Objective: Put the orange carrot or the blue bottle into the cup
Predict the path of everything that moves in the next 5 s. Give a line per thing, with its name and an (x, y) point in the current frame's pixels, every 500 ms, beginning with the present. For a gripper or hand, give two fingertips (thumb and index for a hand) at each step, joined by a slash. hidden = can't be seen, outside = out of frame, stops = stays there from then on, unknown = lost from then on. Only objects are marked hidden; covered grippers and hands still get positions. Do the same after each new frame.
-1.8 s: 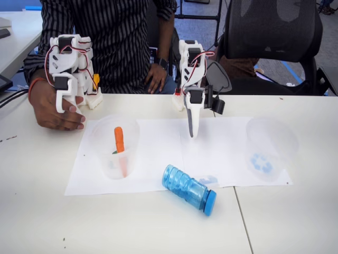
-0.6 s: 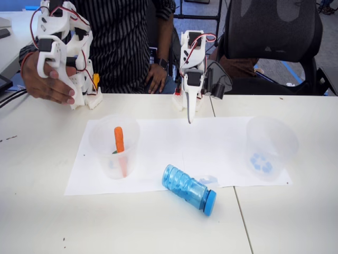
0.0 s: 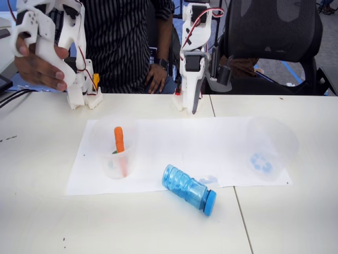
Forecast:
robot gripper: (190, 113)/(193, 114) (185, 122)/(194, 123) (182, 133)/(194, 130) (176, 149)/(189, 139) (167, 167)/(183, 152) (165, 183)/(181, 162) (165, 189)/(181, 168) (164, 194)/(181, 171) (164, 198)/(181, 175) (164, 199)/(181, 176) (171, 193)/(181, 175)
hand on the left: (68, 54)/(27, 53) (63, 64)/(13, 63) (57, 73)/(3, 73) (49, 84)/(1, 88) (43, 100)/(0, 110) (42, 115)/(1, 129) (42, 121)/(1, 136) (42, 126)/(1, 141) (42, 131)/(2, 146) (42, 131)/(2, 147) (42, 129)/(6, 159)

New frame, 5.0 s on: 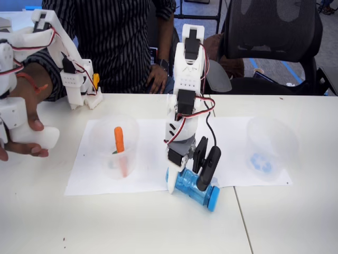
blue plastic bottle: (192, 187) (192, 187) (208, 162) (225, 136) (253, 108) (271, 96) (270, 94) (267, 98) (267, 106) (269, 110) (270, 114)
robot gripper: (171, 193)/(181, 175) (171, 193)/(181, 175) (185, 169)/(192, 153) (200, 145)/(205, 131) (233, 119)/(229, 107) (258, 111)/(249, 100) (259, 110)/(248, 98) (256, 113)/(245, 101) (256, 121)/(246, 108) (260, 126)/(249, 113) (261, 130)/(250, 117)
hand on the left: (42, 129)/(6, 159) (39, 111)/(1, 138) (50, 71)/(13, 83) (62, 32)/(27, 31) (86, 19)/(65, 14) (103, 20)/(94, 22) (108, 30)/(102, 38) (111, 40)/(107, 54) (113, 47)/(110, 64) (116, 49)/(116, 67) (118, 51)/(119, 71)

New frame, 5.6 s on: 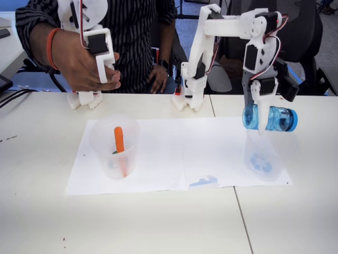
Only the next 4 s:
blue plastic bottle: (270, 118) (268, 134) (267, 144) stops
robot gripper: (261, 134)/(250, 121) (264, 135)/(249, 122) (265, 136)/(249, 122) (267, 130)/(250, 118) (270, 116)/(252, 108) (265, 66)/(248, 74) (217, 49)/(211, 63) (196, 88)/(194, 99) (190, 127)/(188, 130)
hand on the left: (119, 56)/(119, 77) (119, 55)/(119, 77) (118, 51)/(117, 69) (114, 36)/(111, 45) (112, 27)/(108, 31) (91, 6)/(89, 18) (73, 17)/(69, 28) (74, 61)/(52, 53) (79, 93)/(57, 92)
hand on the right: (148, 84)/(151, 93) (148, 84)/(151, 93) (148, 84)/(151, 93) (148, 84)/(151, 93) (148, 83)/(151, 92) (147, 82)/(151, 92) (146, 81)/(150, 91) (146, 80)/(150, 91) (115, 63)/(113, 72)

